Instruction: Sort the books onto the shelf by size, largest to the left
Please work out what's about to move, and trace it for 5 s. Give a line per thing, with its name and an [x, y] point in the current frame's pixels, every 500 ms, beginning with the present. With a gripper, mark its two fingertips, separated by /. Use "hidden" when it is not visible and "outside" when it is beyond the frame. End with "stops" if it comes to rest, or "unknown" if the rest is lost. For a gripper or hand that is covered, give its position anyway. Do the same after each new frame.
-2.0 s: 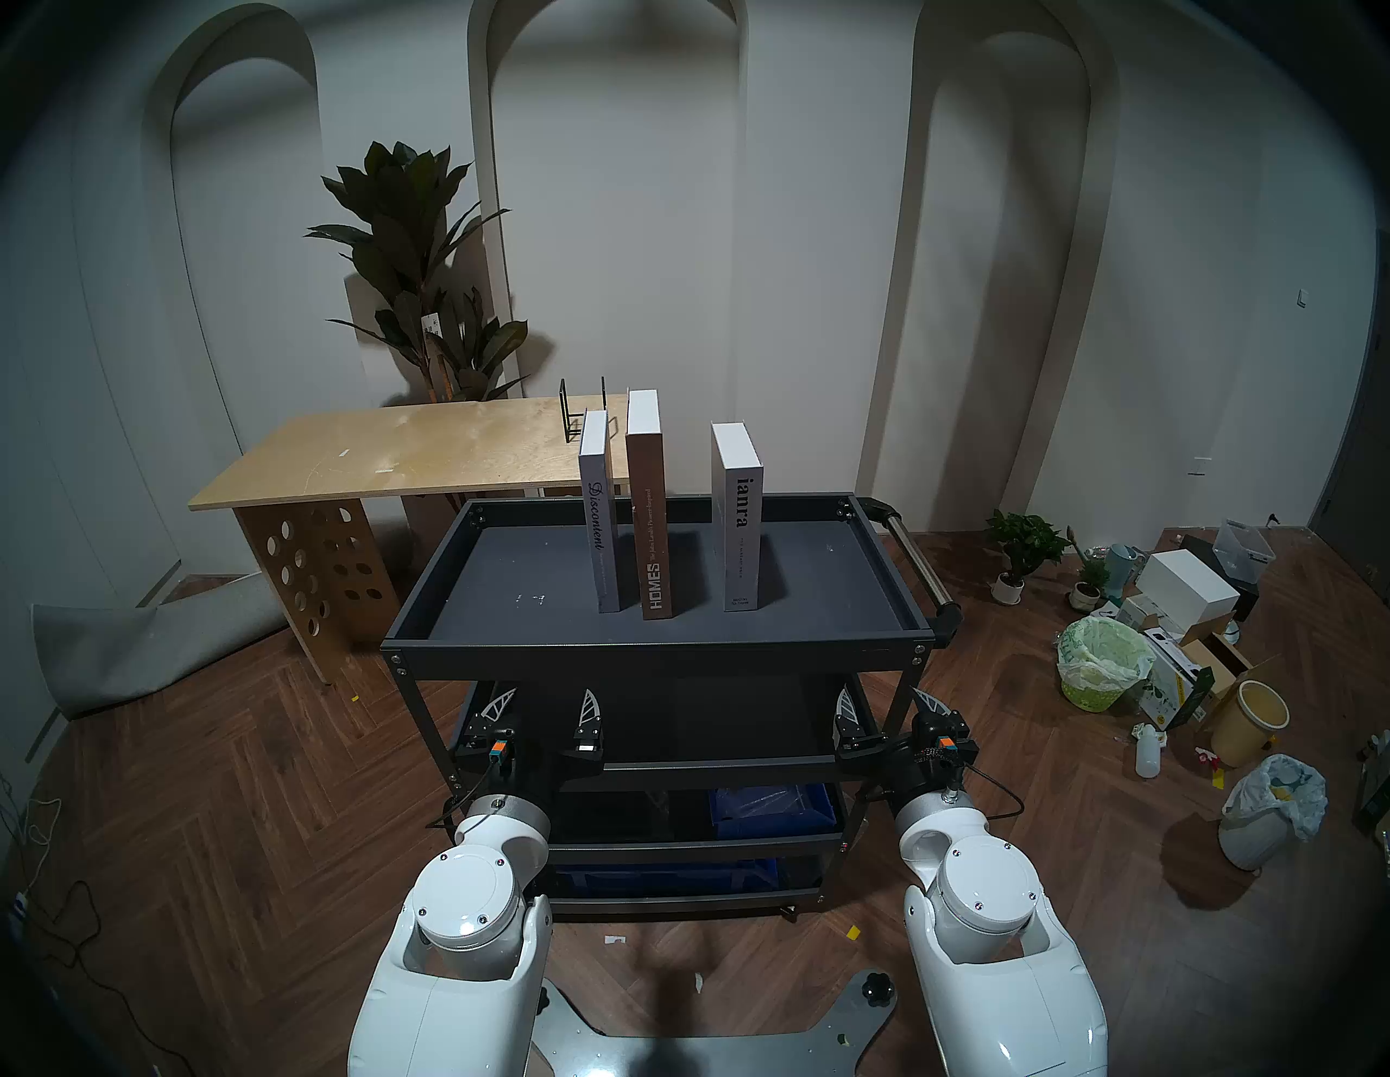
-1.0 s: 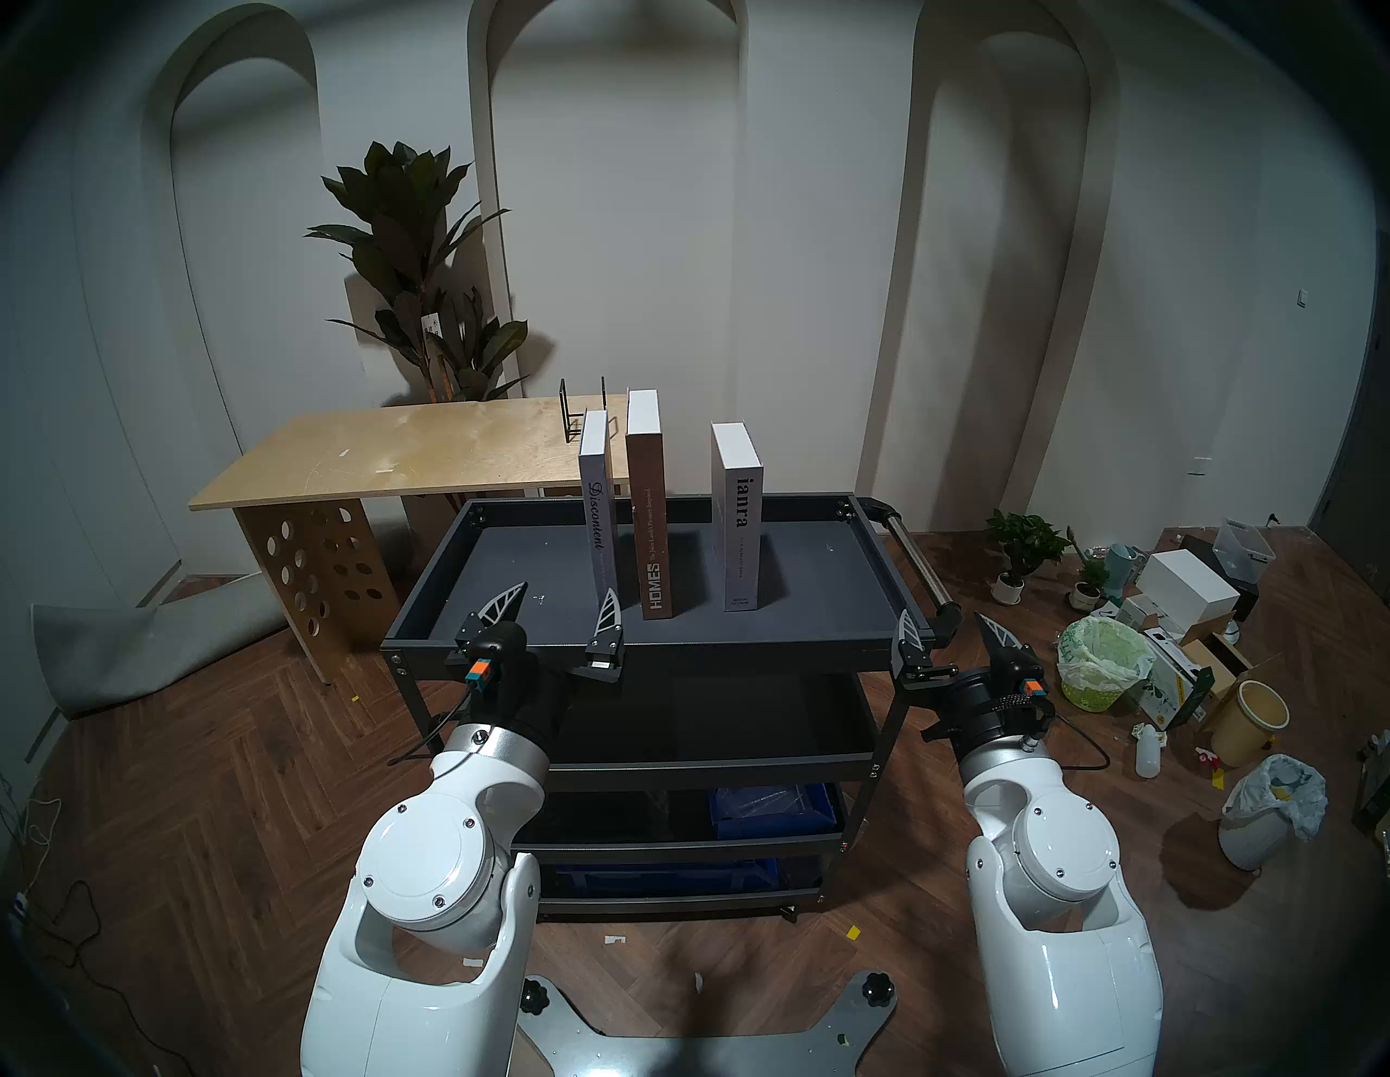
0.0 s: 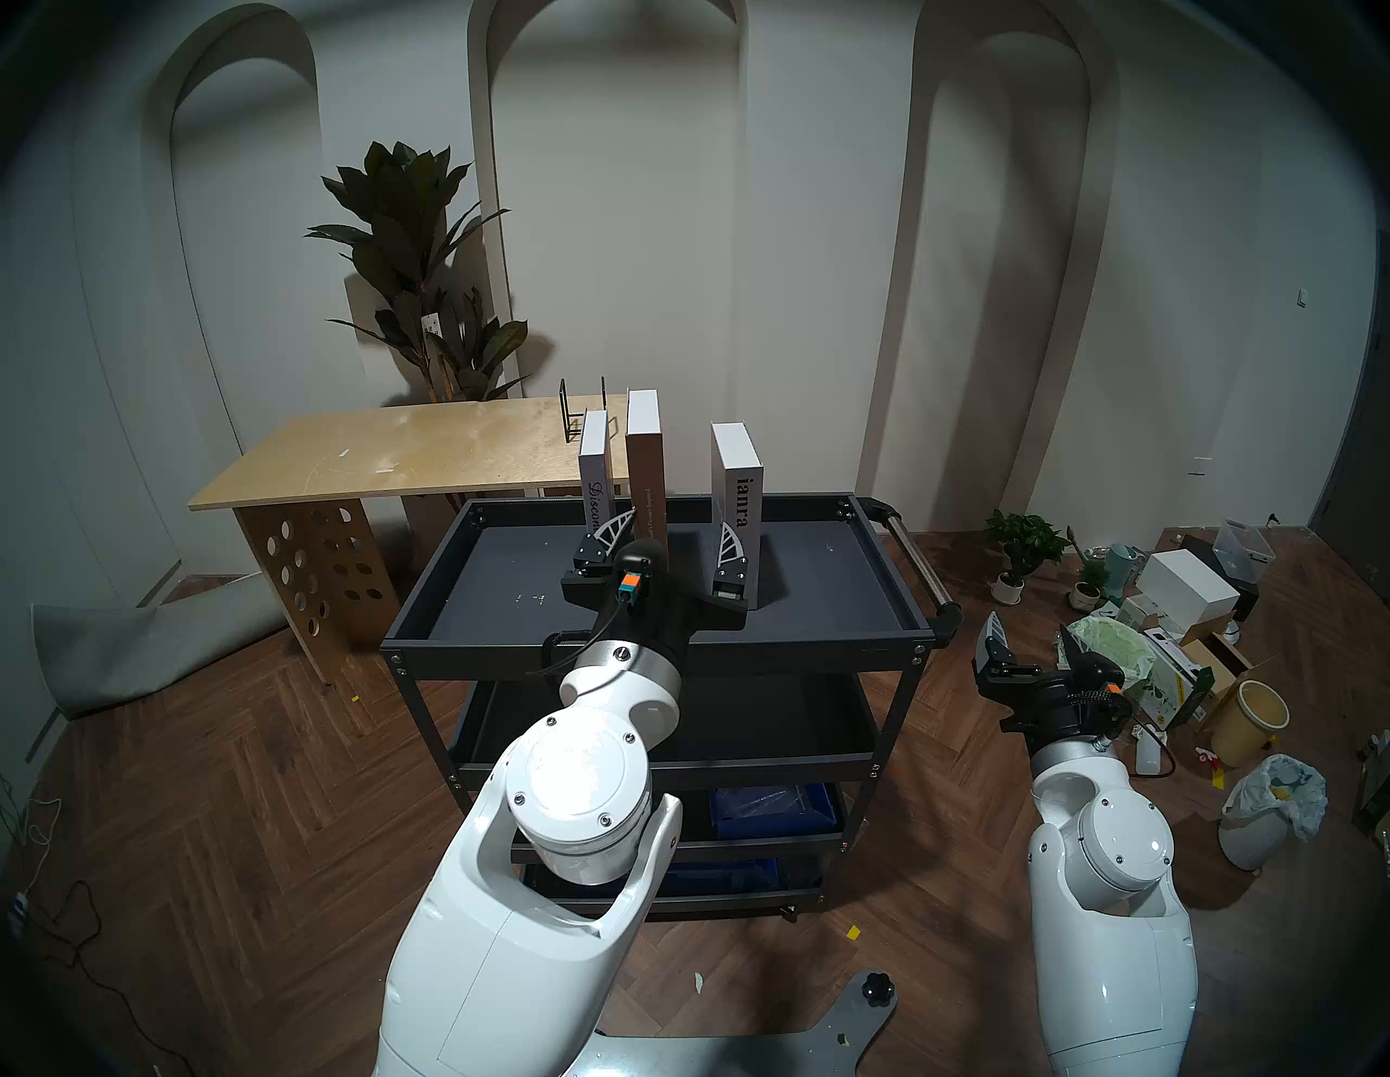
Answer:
robot's left gripper: [633, 514]/[717, 526] [645, 484]/[725, 495] [637, 457]/[713, 466] [636, 429]/[710, 436] [644, 402]/[721, 401] [671, 439]/[751, 437] [637, 456]/[711, 454] [613, 455]/[686, 453] [609, 458]/[680, 457] [613, 452]/[682, 453] [621, 443]/[688, 446]
robot's right gripper: [1049, 622]/[984, 610] [1084, 633]/[1021, 616] [1096, 636]/[1034, 615] [1089, 630]/[1028, 608] [1079, 628]/[1018, 607] [1073, 624]/[1013, 604] [1070, 623]/[1010, 604] [1052, 619]/[991, 602] [1039, 614]/[977, 597] stops

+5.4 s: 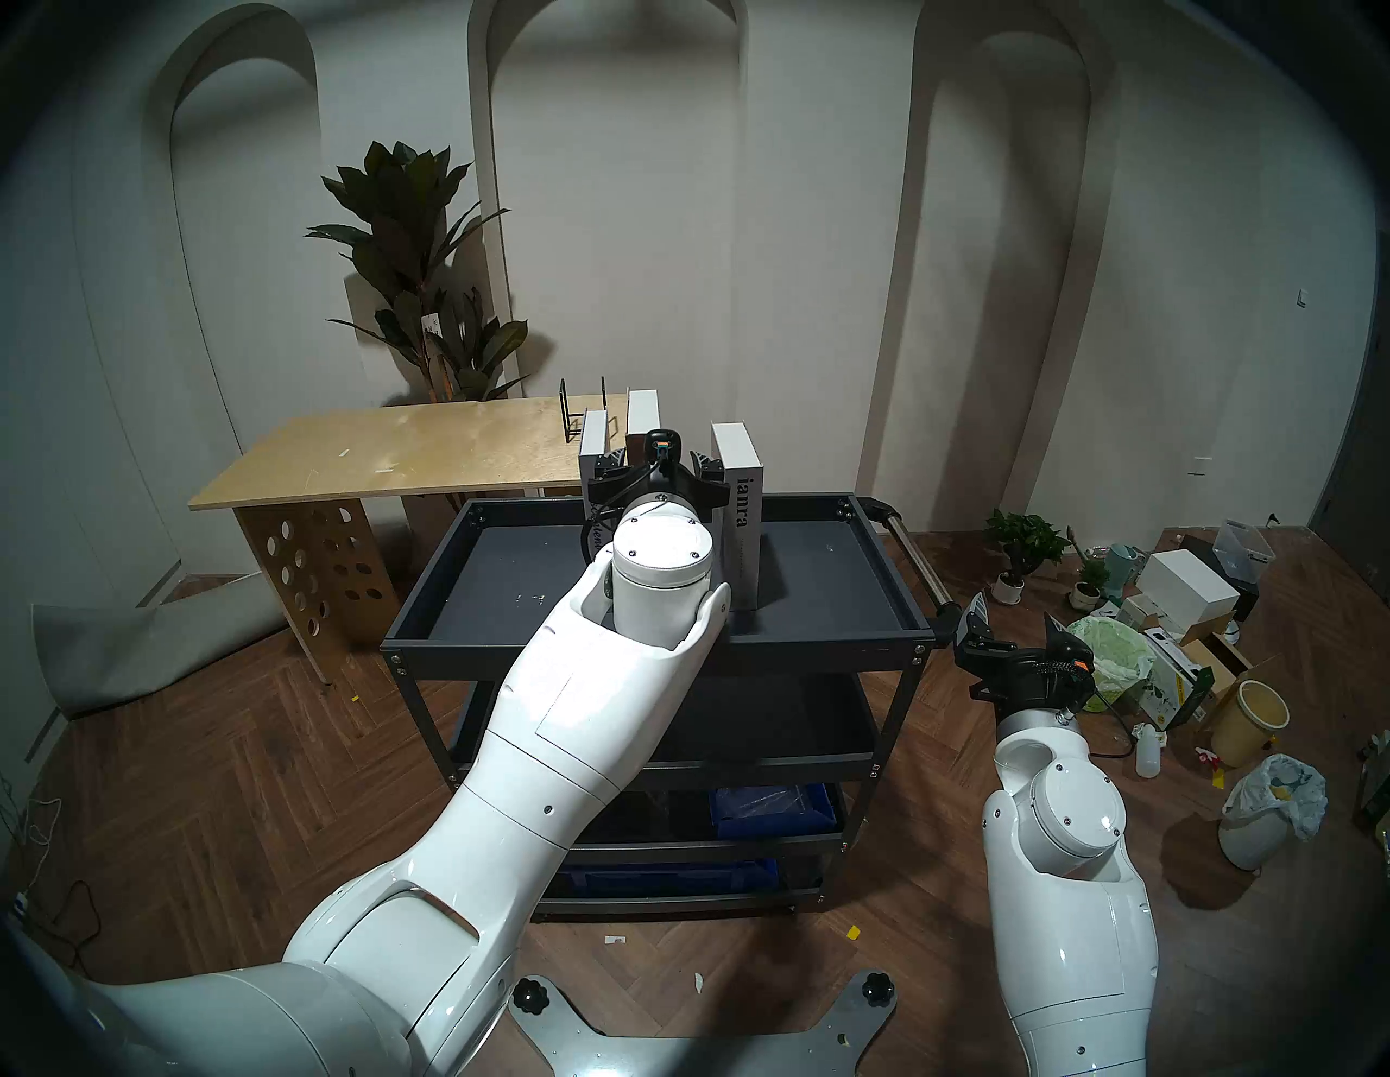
brown book: [649, 497] [664, 494] [665, 453] [663, 365] [619, 293] [565, 311] [516, 362] [505, 426] [507, 452] [509, 476] [512, 493]
robot's left gripper: [621, 450]/[686, 452] [643, 446]/[674, 446] [643, 405]/[673, 405] [641, 298]/[676, 296] [585, 203]/[626, 202] [519, 191]/[561, 195] [478, 285]/[512, 289] [467, 363]/[495, 365] [474, 393]/[501, 394] [475, 413]/[501, 414] [479, 439]/[505, 439]
robot's right gripper: [1034, 610]/[971, 591] [1034, 606]/[972, 588] [1031, 605]/[969, 588] [1018, 605]/[956, 588] [995, 599]/[934, 583] [966, 586]/[904, 575] [968, 565]/[904, 553] [966, 563]/[900, 551] [957, 551]/[888, 540] [948, 545]/[879, 535] [946, 545]/[878, 535]

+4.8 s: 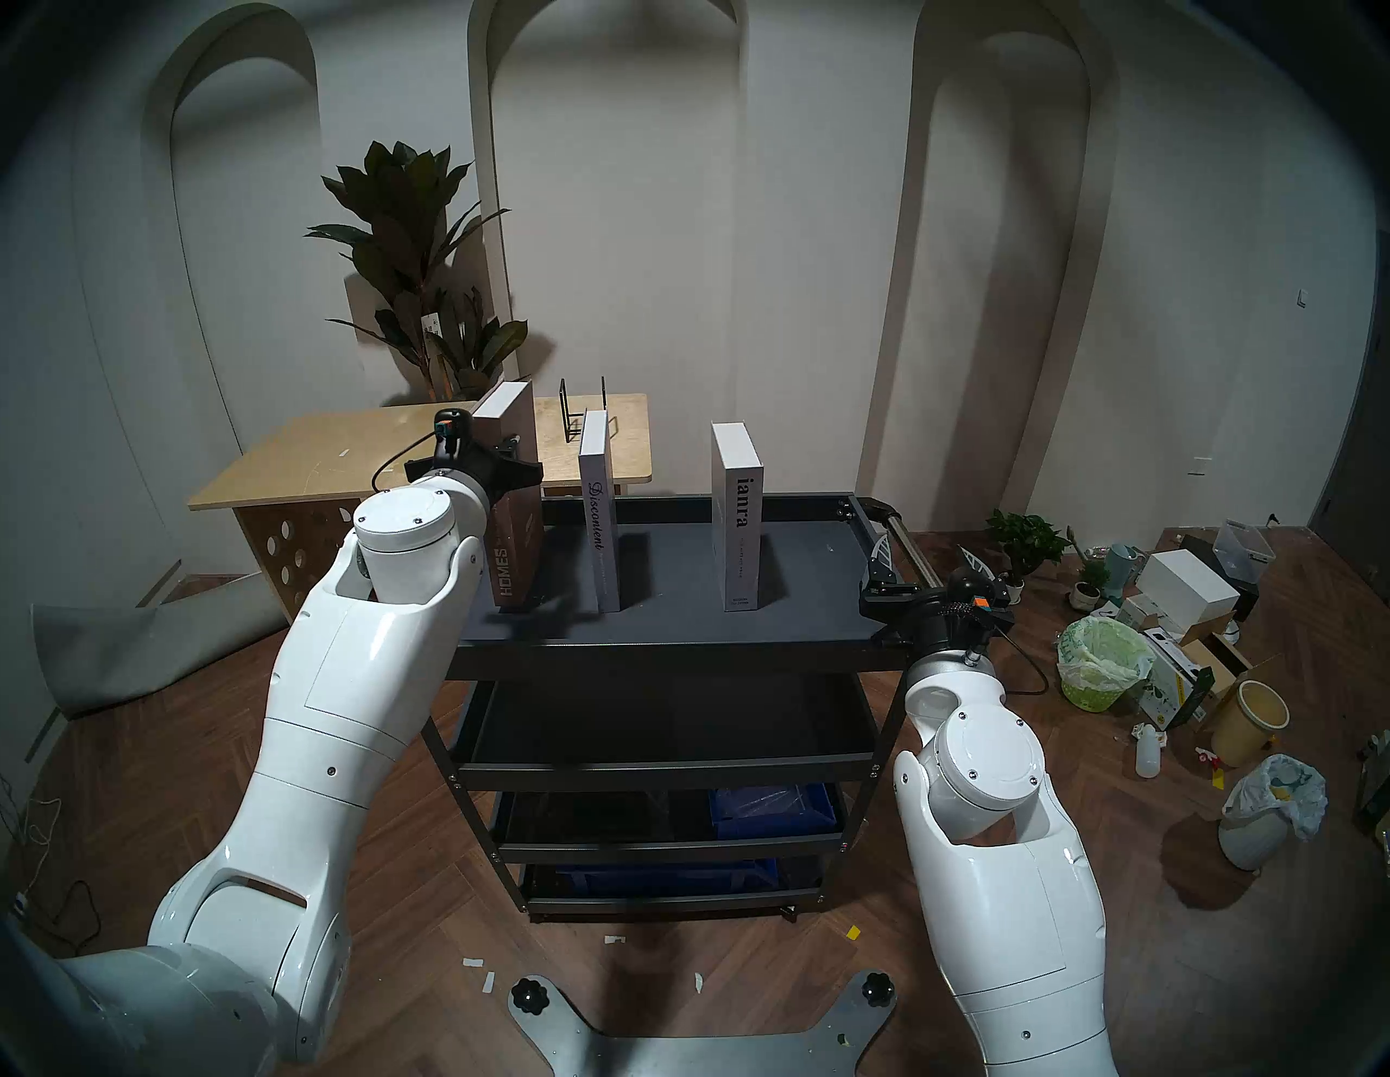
thick white book: [736, 510] [736, 510] [736, 510] [736, 510] [736, 510] [736, 510] [736, 510] [736, 510] [736, 509] [727, 502] [706, 490]
robot's left gripper: [477, 434]/[503, 435] [481, 442]/[506, 443] [485, 445]/[512, 446] [465, 454]/[521, 456] [443, 414]/[510, 415] [369, 324]/[448, 318] [261, 339]/[347, 323] [247, 398]/[331, 380] [244, 422]/[326, 404] stops
robot's right gripper: [946, 546]/[877, 536] [953, 545]/[885, 534] [955, 546]/[888, 536] [948, 548]/[881, 539] [928, 545]/[861, 537] [849, 534]/[783, 532] [799, 504]/[731, 504] [779, 491]/[715, 491] [769, 494]/[709, 490] [740, 483]/[709, 481] [714, 468]/[689, 466]

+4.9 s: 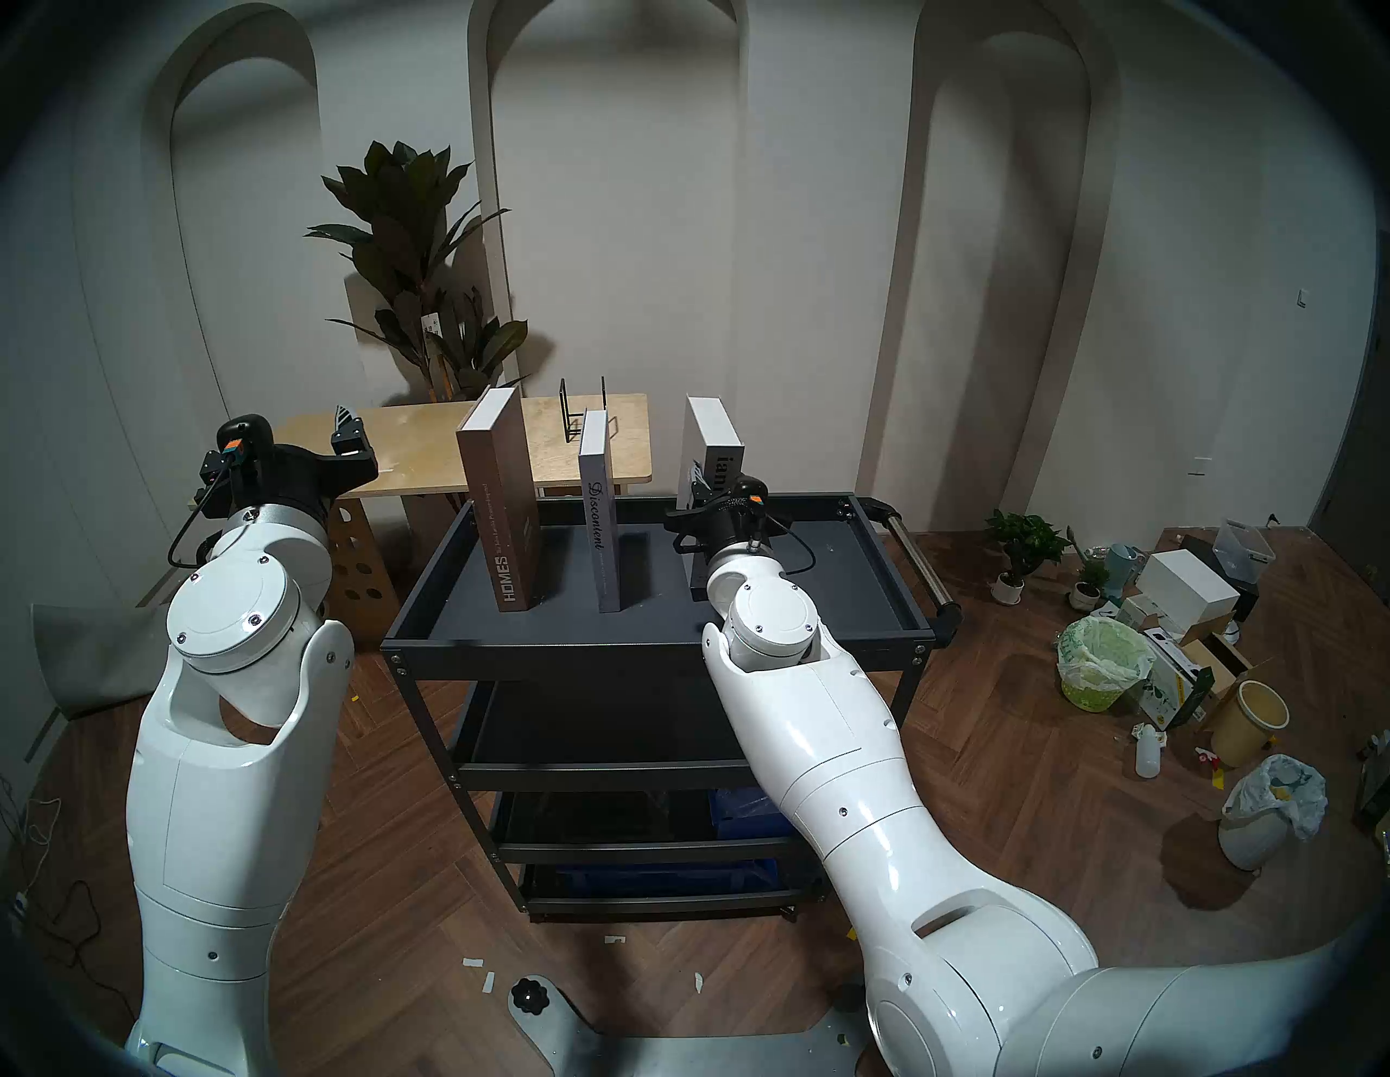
thick white book: [708, 489] [699, 497] [688, 505] [683, 509] stops
robot's left gripper: [246, 426]/[328, 409] [241, 429]/[323, 412] [224, 431]/[305, 412] [224, 434]/[304, 414] [222, 434]/[302, 414] [222, 433]/[303, 413] [233, 429]/[314, 411] [285, 434]/[369, 424] [324, 448]/[410, 447] [323, 455]/[409, 457] [326, 494]/[404, 495]
robot's right gripper: [716, 468]/[691, 466] [702, 476]/[677, 474] [689, 485]/[664, 483] [686, 487]/[661, 486] [684, 484]/[647, 483] [697, 469]/[635, 466] [718, 425]/[653, 415] [859, 399]/[795, 382] [949, 458]/[886, 448] [948, 480]/[887, 478] [975, 496]/[917, 492]

